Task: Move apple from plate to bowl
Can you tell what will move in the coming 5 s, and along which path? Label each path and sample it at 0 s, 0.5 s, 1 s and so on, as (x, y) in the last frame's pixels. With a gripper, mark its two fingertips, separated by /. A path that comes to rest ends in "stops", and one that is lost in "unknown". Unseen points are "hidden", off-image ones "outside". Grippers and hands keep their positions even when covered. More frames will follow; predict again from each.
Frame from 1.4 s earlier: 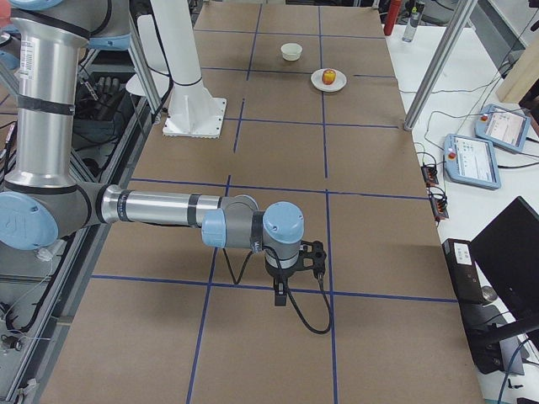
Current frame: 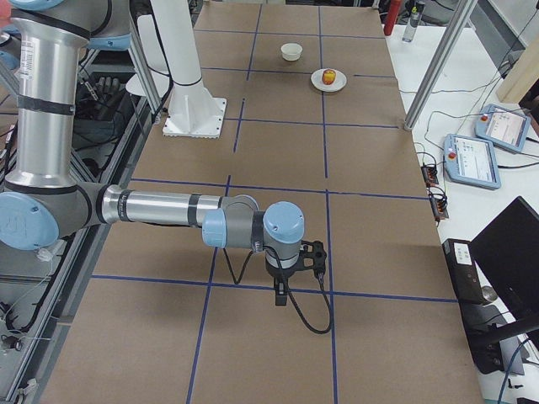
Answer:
red-yellow apple: (328, 77) (328, 77) (328, 77) (328, 77) (328, 77) (328, 77) (328, 77) (328, 77) (329, 76) (329, 69) (330, 61)

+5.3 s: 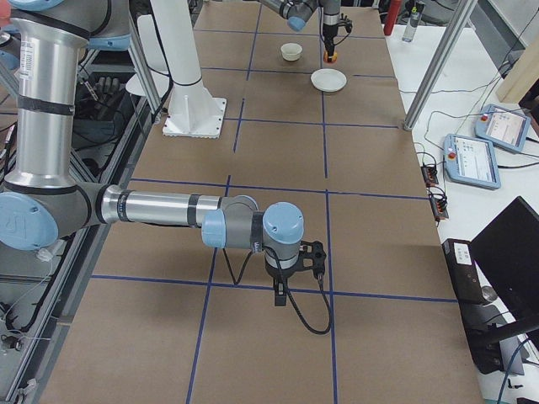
red-yellow apple: (330, 56) (317, 40) (304, 23) (297, 32) (293, 42) (291, 48) stops
right gripper: (330, 61)/(328, 55) (316, 44)/(315, 39) (302, 28)/(302, 22) (295, 37)/(295, 31) (292, 47)/(292, 41) (291, 51)/(291, 46) (290, 51)/(290, 46) (290, 48)/(290, 43) outside outside outside

